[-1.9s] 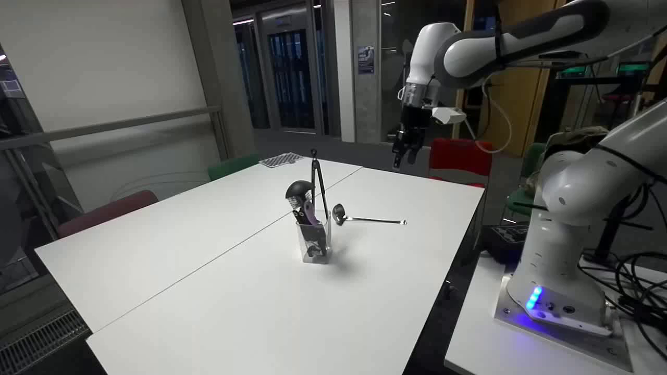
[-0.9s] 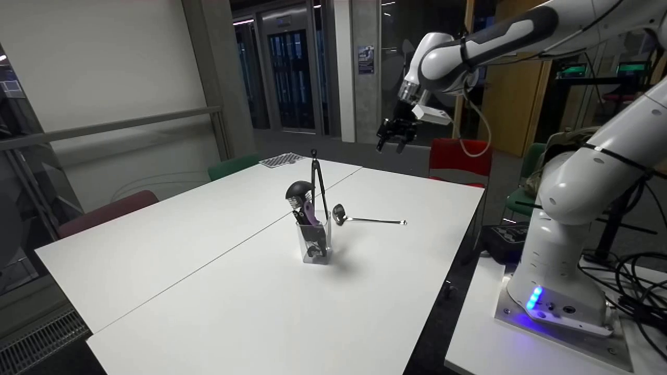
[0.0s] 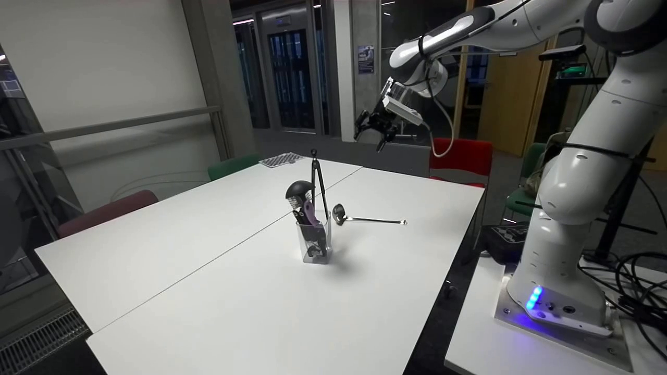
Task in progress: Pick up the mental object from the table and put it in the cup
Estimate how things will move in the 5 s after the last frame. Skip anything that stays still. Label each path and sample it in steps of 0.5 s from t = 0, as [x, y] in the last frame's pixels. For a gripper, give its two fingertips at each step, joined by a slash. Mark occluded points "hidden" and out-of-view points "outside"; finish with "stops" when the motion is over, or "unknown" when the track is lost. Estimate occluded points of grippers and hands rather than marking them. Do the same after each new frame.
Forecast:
gripper: [376, 151]/[356, 142] [369, 159]/[350, 146] [366, 176]/[348, 165] [361, 186]/[343, 175] [360, 187]/[342, 177] [357, 191]/[339, 181] [352, 195]/[335, 187] [354, 201]/[336, 197] [345, 200]/[327, 197] [343, 210]/[324, 209] [343, 215]/[324, 214]

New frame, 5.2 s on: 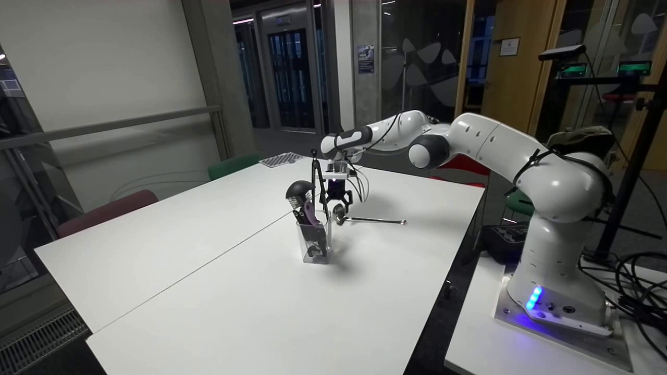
gripper: [345, 215]/[327, 214] [355, 213]/[337, 213] [352, 208]/[334, 207] [348, 205]/[336, 204] [351, 203]/[335, 202] [346, 204]/[329, 201] [344, 209]/[326, 205] [343, 213]/[330, 210] [338, 213]/[335, 213] [337, 213]/[336, 212] [331, 195]/[329, 194]

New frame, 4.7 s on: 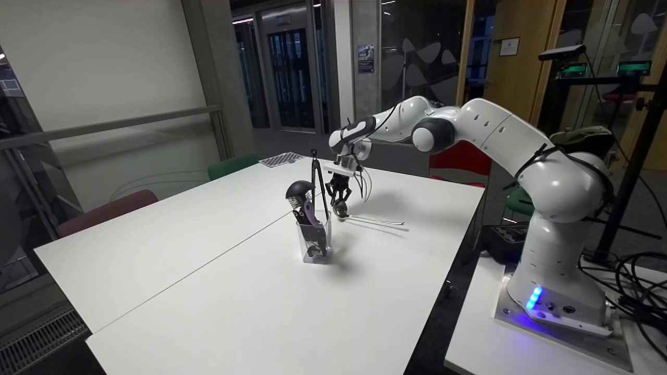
metal ladle: [363, 216] [354, 199] [347, 182] [342, 165] [334, 146] [327, 127] [323, 131] [330, 153] [332, 145] stops
gripper: [335, 207]/[334, 207] [326, 182]/[325, 182] [321, 167]/[320, 167] [319, 145]/[317, 144] [312, 122]/[311, 121] [312, 99]/[311, 97] [314, 102]/[313, 101] [321, 123]/[320, 121] [327, 116]/[327, 115] [333, 112]/[332, 110] [334, 120]/[334, 119]

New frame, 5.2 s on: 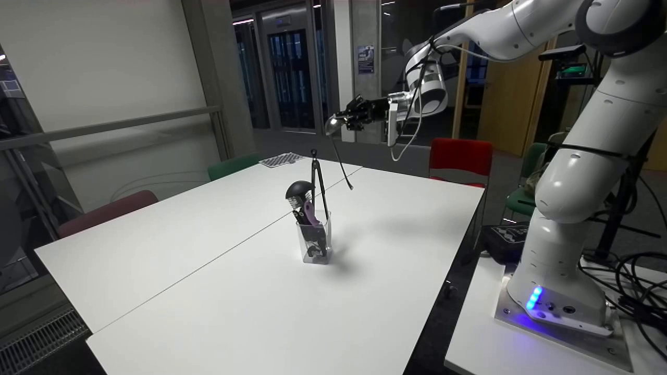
metal ladle: [338, 148] [337, 148] [332, 144] [326, 128] [321, 128] [320, 135] [321, 145] [322, 155] [319, 154] [316, 169] [318, 182]
gripper: [334, 121]/[334, 119] [334, 121]/[334, 119] [331, 114]/[331, 112] [331, 93]/[332, 90] [327, 92]/[327, 90] [326, 107]/[327, 105] [329, 121]/[329, 119] [329, 123]/[329, 121] [326, 122]/[326, 120] [322, 138]/[322, 136] [323, 152]/[323, 150]

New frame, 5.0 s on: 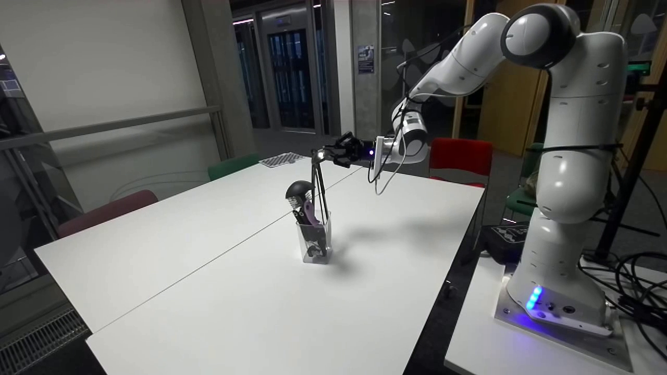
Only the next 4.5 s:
metal ladle: [318, 182] [318, 189] [317, 195] [317, 200] stops
gripper: [323, 152]/[323, 150] [322, 162]/[322, 160] [320, 167]/[320, 165] [316, 171]/[316, 169] [316, 172]/[315, 171] [323, 176]/[320, 164] [341, 173]/[334, 152] [381, 179]/[365, 165] [412, 184]/[390, 178] [447, 168]/[424, 171]

